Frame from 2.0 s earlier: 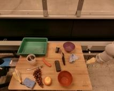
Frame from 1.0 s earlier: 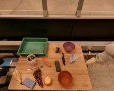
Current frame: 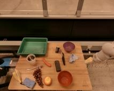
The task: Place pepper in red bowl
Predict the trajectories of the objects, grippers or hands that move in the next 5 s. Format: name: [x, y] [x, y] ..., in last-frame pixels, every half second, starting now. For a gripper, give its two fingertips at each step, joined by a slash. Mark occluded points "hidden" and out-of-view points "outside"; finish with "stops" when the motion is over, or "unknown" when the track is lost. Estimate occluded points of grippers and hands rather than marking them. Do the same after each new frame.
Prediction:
robot's right gripper: [86, 63]/[98, 64] [75, 60]/[86, 60] [74, 59]/[84, 59] [73, 59]/[83, 58] [64, 59]/[74, 56] [51, 62]/[60, 56] [42, 65]/[50, 57] [42, 66]/[51, 58] [43, 66]/[51, 59] stops

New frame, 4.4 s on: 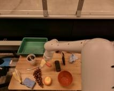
orange-red chili pepper: [47, 63] [47, 63] [47, 63] [47, 63] [47, 63] [47, 62] [46, 61] [47, 58] [51, 57] [56, 59] [61, 64]
robot's right gripper: [42, 66]/[51, 59] [42, 66]/[50, 59] [43, 67]/[52, 60] [43, 68]/[51, 60] [44, 69]/[52, 62] [48, 67]/[50, 65] [49, 66]/[49, 65] [51, 63]/[51, 63] [53, 62]/[54, 61] [59, 65]/[60, 64] [64, 71]/[65, 71]

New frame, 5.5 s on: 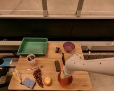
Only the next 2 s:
orange-red chili pepper: [63, 71] [63, 72] [64, 73] [66, 78] [66, 78]
robot's right gripper: [64, 77]/[66, 76] [61, 80]/[70, 77] [60, 80]/[71, 77] [61, 80]/[72, 76] [63, 74]/[75, 70]

